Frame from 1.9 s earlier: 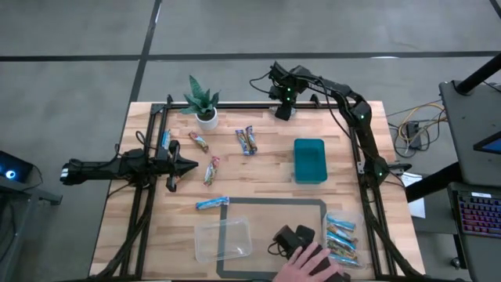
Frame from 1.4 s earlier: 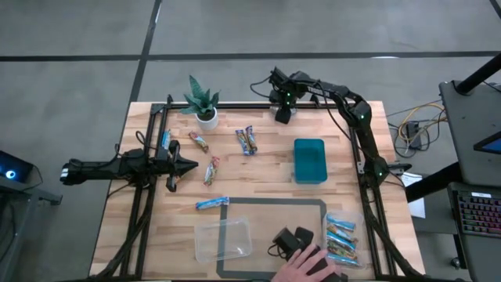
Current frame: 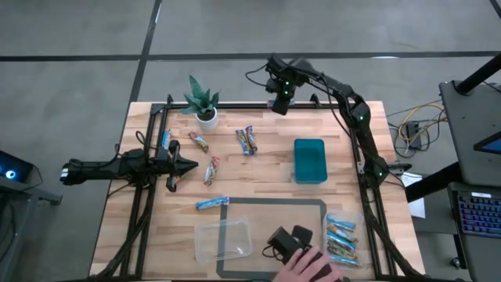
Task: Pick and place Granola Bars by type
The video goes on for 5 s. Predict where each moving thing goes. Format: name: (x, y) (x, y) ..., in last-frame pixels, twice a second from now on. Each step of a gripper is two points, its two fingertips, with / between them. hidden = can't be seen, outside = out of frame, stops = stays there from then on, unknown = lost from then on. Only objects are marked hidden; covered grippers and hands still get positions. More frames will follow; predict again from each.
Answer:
pink and blue granola bar: (281, 103) (279, 106) (276, 121) (270, 144) (260, 170) (245, 192) (233, 215) (233, 233) stops
robot's right gripper: (281, 104)/(281, 103) (280, 104)/(280, 104) (274, 118)/(274, 118) (269, 142)/(269, 142) (259, 170)/(259, 169) (240, 191)/(241, 191) (226, 213)/(227, 213) (234, 241)/(234, 242) (235, 234)/(235, 234) (234, 236)/(234, 236) (238, 236)/(238, 236)

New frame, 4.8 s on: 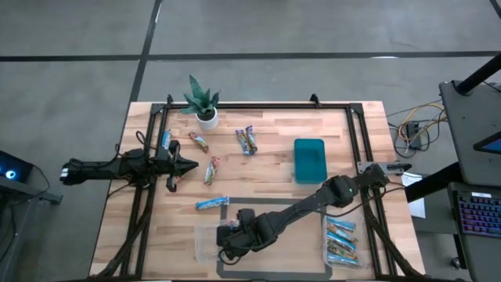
robot's right gripper: (235, 236)/(235, 236) (237, 237)/(237, 237) (236, 238)/(236, 238) (233, 239)/(239, 239) (229, 233)/(236, 231) (231, 224)/(237, 220) (247, 212)/(250, 205) (255, 206)/(255, 198) (274, 197)/(273, 189) (270, 173)/(272, 166) (263, 142)/(267, 137)

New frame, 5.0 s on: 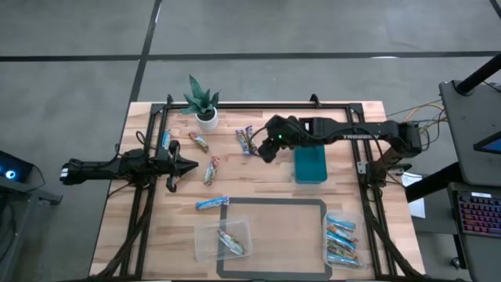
robot's left gripper: (199, 165)/(199, 165) (199, 165)/(199, 165) (199, 165)/(199, 165) (197, 162)/(197, 162) (197, 159)/(197, 159) (195, 154)/(195, 157) (195, 151)/(196, 158) (195, 146)/(198, 153) (199, 159)/(203, 164) (203, 188)/(206, 194) (210, 199)/(212, 206)
robot's right gripper: (263, 142)/(267, 137) (267, 148)/(271, 143) (263, 144)/(266, 139) (263, 146)/(266, 140) (263, 145)/(266, 140) (257, 145)/(260, 139) (250, 148)/(252, 142) (247, 149)/(249, 143) (247, 150)/(249, 143) (250, 149)/(251, 142) (253, 149)/(254, 142)

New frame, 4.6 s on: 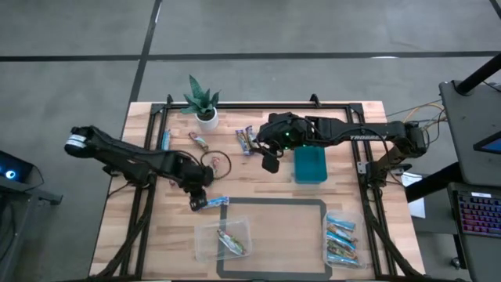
blue granola bar: (212, 203) (212, 203) (213, 203) (216, 200) (220, 195) (228, 179) (235, 159) (243, 144) (252, 134) (262, 131) (267, 129)
robot's left gripper: (204, 192)/(206, 198) (211, 199)/(212, 206) (210, 201)/(211, 208) (210, 203)/(210, 205) (218, 200)/(218, 200) (225, 180)/(225, 181) (235, 157)/(235, 157) (246, 141)/(246, 141) (251, 129)/(252, 130) (267, 131)/(267, 131) (267, 130)/(267, 131)
robot's right gripper: (251, 149)/(253, 142) (253, 149)/(254, 142) (253, 149)/(254, 142) (256, 146)/(257, 139) (260, 140)/(262, 133) (265, 135)/(267, 128) (262, 136)/(264, 126) (258, 139)/(261, 121) (258, 135)/(261, 117) (258, 135)/(261, 118) (260, 136)/(262, 121)

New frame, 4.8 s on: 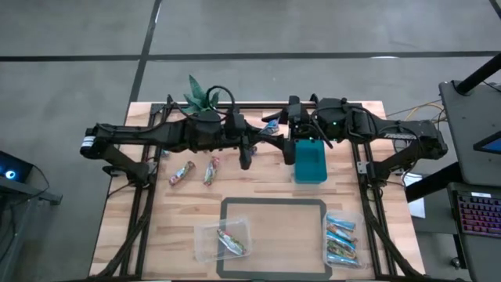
blue granola bar: (267, 130) (268, 129) (271, 126) (276, 121) hidden hidden hidden hidden (308, 148) stops
robot's left gripper: (267, 130)/(267, 130) (266, 129)/(266, 130) (265, 129)/(266, 131) (251, 122)/(254, 130) (240, 123)/(243, 134) (233, 125)/(236, 135) (233, 127)/(235, 137) stops
robot's right gripper: (259, 136)/(262, 121) (261, 136)/(263, 124) (262, 131)/(262, 128) (270, 120)/(270, 119) (293, 120)/(293, 120) (300, 130)/(300, 129) (300, 135)/(300, 134) (302, 145)/(302, 144) (300, 151)/(300, 150) (302, 151)/(302, 148) (298, 148)/(299, 140)

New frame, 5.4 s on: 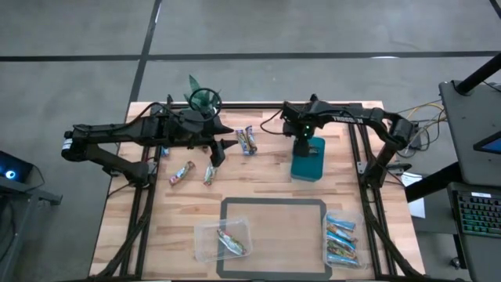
purple and blue granola bar: (251, 139) (251, 139) (251, 139) (251, 139) (251, 139) (251, 139) (252, 140) (253, 140) (253, 133) (253, 125) (256, 122)
robot's left gripper: (233, 129)/(236, 138) (231, 128)/(235, 136) (229, 129)/(233, 138) (217, 132)/(221, 140) (208, 139)/(213, 146) (205, 141)/(210, 148) stops
robot's right gripper: (298, 146)/(299, 138) (283, 134)/(287, 127) (266, 121)/(274, 117) (258, 126)/(266, 123) (246, 135)/(254, 131) (246, 138)/(254, 135) (249, 144)/(256, 141) (255, 144)/(257, 143) (255, 144)/(256, 143) (259, 135)/(259, 135) (260, 125)/(260, 125)

